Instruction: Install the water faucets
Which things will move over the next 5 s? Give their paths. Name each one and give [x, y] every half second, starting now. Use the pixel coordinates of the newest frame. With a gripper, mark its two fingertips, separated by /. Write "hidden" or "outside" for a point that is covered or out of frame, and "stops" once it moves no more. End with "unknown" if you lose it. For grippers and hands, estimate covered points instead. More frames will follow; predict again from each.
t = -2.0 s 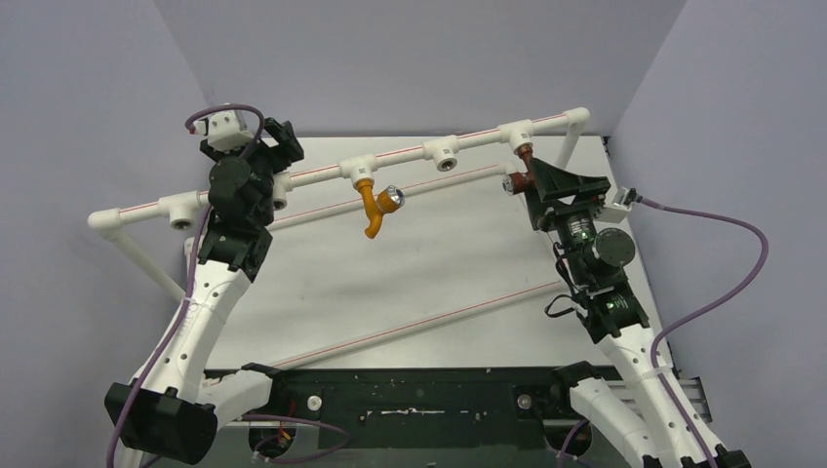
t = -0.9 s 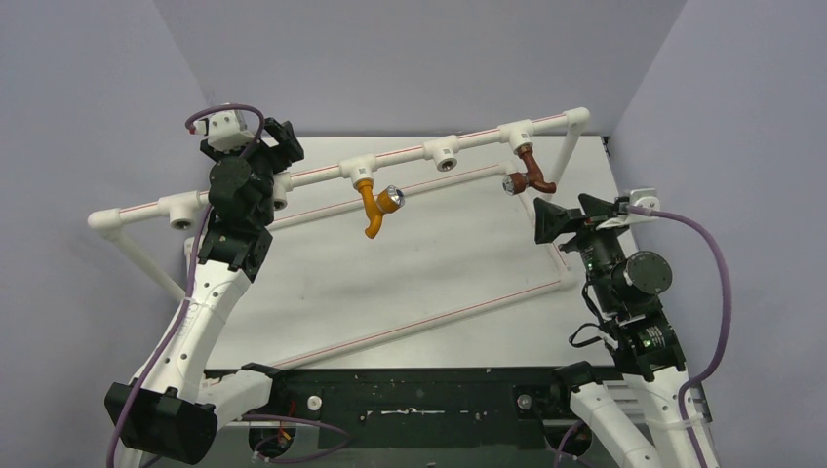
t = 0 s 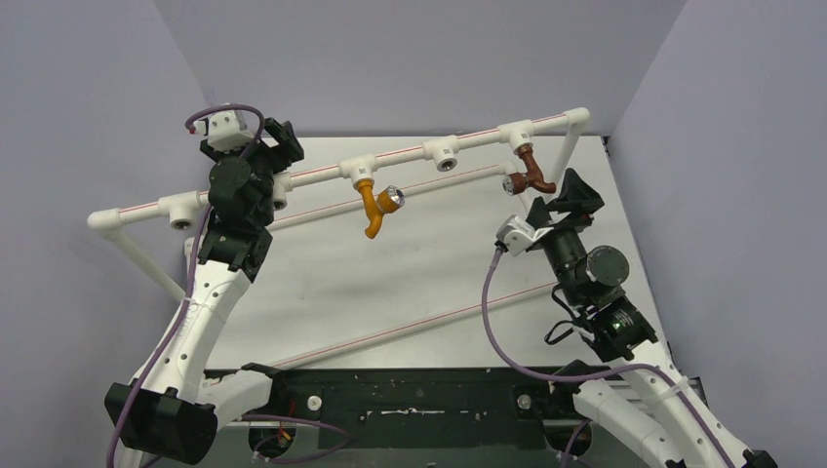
robot's right gripper: [538, 194]/[565, 169] [533, 176]/[550, 157] [536, 168]/[543, 164] [531, 171]/[542, 171] [532, 172]/[537, 178] [537, 174]/[535, 182] [541, 176]/[533, 197] [557, 190]/[555, 217] [570, 198]/[599, 211] [552, 213]/[598, 195] [548, 222]/[576, 191]

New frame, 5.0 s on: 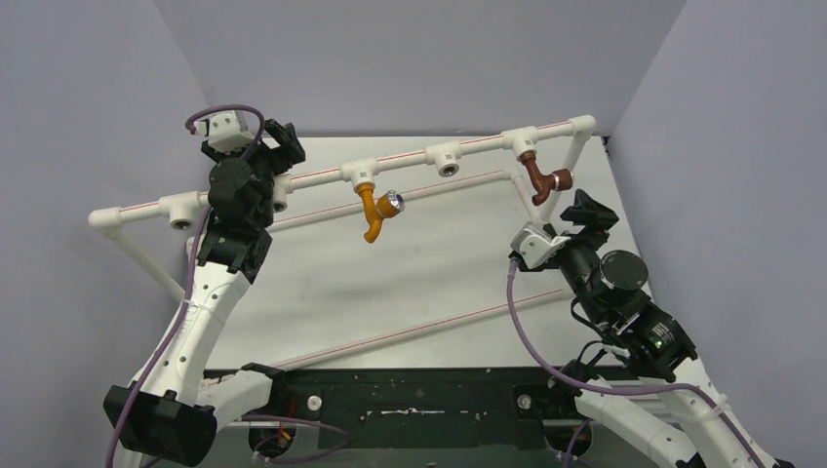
robot's right gripper: [548, 220]/[576, 190] [547, 186]/[563, 161] [544, 173]/[546, 171] [536, 177]/[545, 174] [531, 176]/[540, 178] [532, 175]/[535, 180] [534, 174]/[533, 180] [540, 169]/[534, 192] [561, 186]/[564, 212] [576, 193]/[610, 206] [564, 212]/[616, 191]

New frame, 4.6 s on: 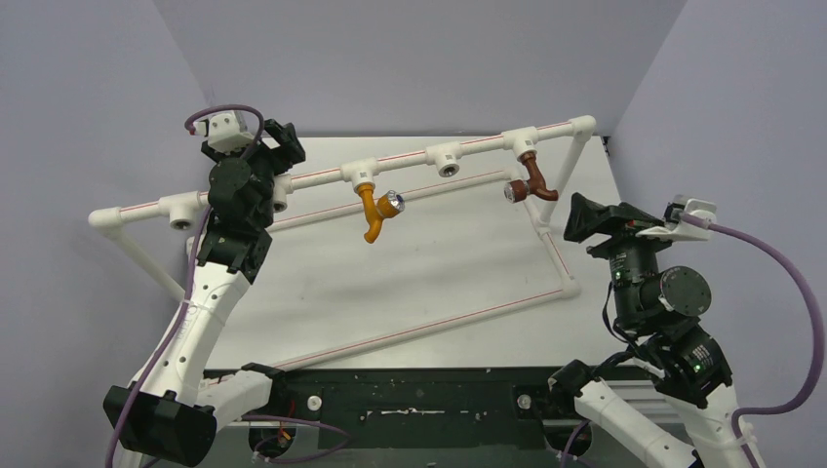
robot's right gripper: [578, 194]/[619, 201] [563, 217]/[611, 191] [543, 209]/[567, 179] [539, 180]/[550, 167] [537, 179]/[545, 174] [531, 178]/[544, 177] [533, 176]/[542, 181] [538, 175]/[538, 184] [541, 175]/[539, 189] [554, 191]/[557, 216] [558, 200]/[587, 214]

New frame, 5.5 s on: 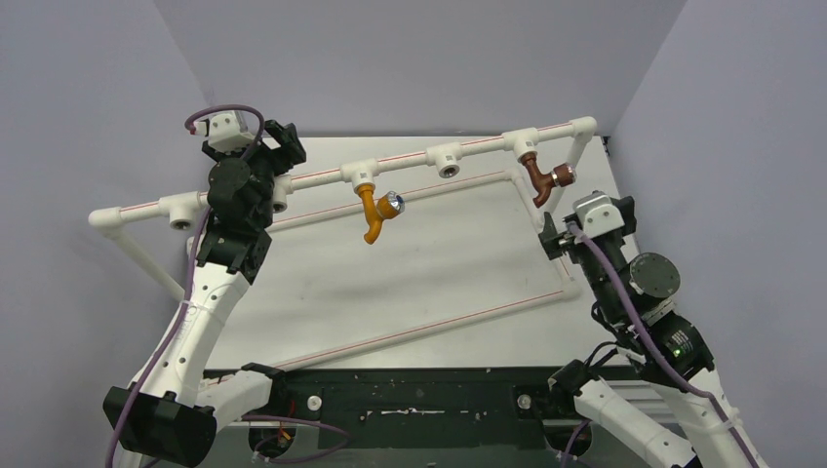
robot's right gripper: [550, 209]/[591, 191] [551, 219]/[576, 189] [552, 195]/[562, 171] [545, 184]/[549, 166] [546, 180]/[549, 176] [536, 183]/[545, 179] [535, 181]/[545, 181] [523, 166]/[560, 170] [538, 175]/[589, 167] [520, 188]/[566, 169] [528, 179]/[567, 167]

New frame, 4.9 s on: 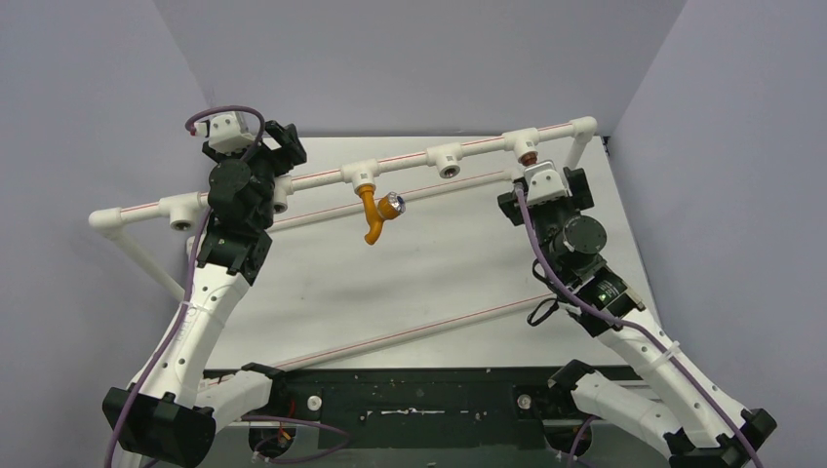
robot's left gripper: [261, 136]/[295, 126] [261, 136]/[296, 126] [261, 136]/[295, 126] [261, 136]/[296, 126] [261, 136]/[295, 126] [274, 132]/[307, 123] [287, 117]/[320, 111] [285, 131]/[319, 144] [316, 175]/[348, 205] [313, 197]/[344, 235] [304, 197]/[338, 234]
robot's right gripper: [524, 180]/[565, 167] [537, 174]/[547, 171] [532, 171]/[546, 170] [533, 168]/[548, 168] [535, 168]/[582, 169] [588, 202]/[639, 209] [555, 237]/[599, 244] [533, 239]/[573, 244] [544, 244]/[581, 251] [539, 236]/[575, 241] [538, 236]/[574, 241]

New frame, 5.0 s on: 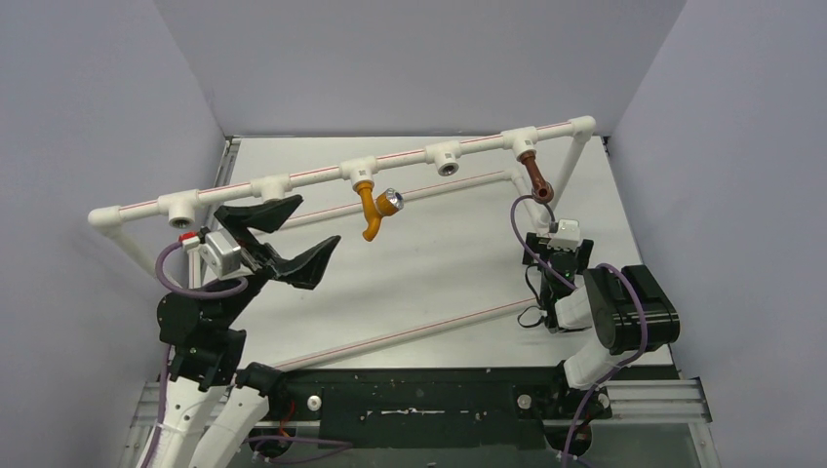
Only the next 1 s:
small chrome faucet: hidden [445, 249] [447, 208]
robot's left gripper: [304, 197]/[338, 233] [302, 186]/[337, 215] [301, 188]/[336, 216]

